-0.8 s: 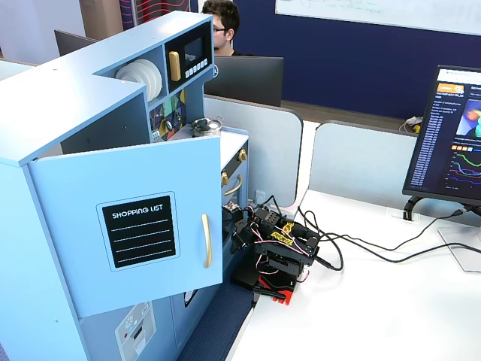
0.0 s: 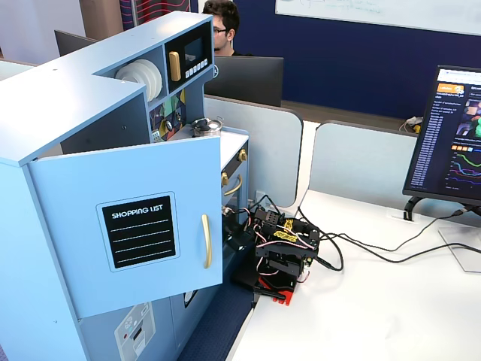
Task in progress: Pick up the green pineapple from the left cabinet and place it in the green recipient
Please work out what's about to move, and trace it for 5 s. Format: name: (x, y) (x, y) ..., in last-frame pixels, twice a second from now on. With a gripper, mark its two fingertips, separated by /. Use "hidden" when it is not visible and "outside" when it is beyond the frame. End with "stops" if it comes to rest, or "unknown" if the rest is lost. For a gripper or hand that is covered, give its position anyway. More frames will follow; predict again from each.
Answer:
black robot gripper: (204, 253)/(201, 247) (192, 246)/(190, 239) (180, 239)/(178, 231) (168, 235)/(167, 224) (157, 236)/(156, 221) (147, 237)/(146, 219) (141, 237)/(140, 221) (135, 237)/(135, 224) (134, 234)/(134, 221) (148, 240)/(147, 228) (174, 225)/(173, 213)

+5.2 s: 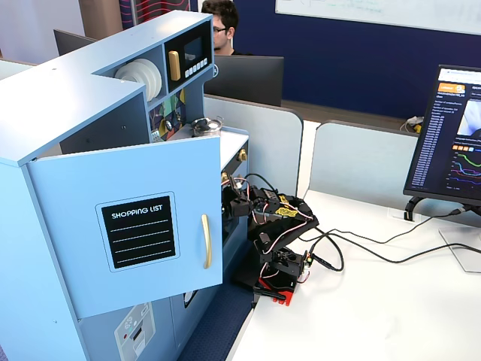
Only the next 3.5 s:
black robot gripper: (184, 212)/(184, 201) (176, 171)/(179, 161) (160, 156)/(165, 146) (157, 159)/(166, 144) (171, 165)/(180, 151) (195, 196)/(198, 183) (204, 224)/(204, 215) (213, 252)/(210, 246)

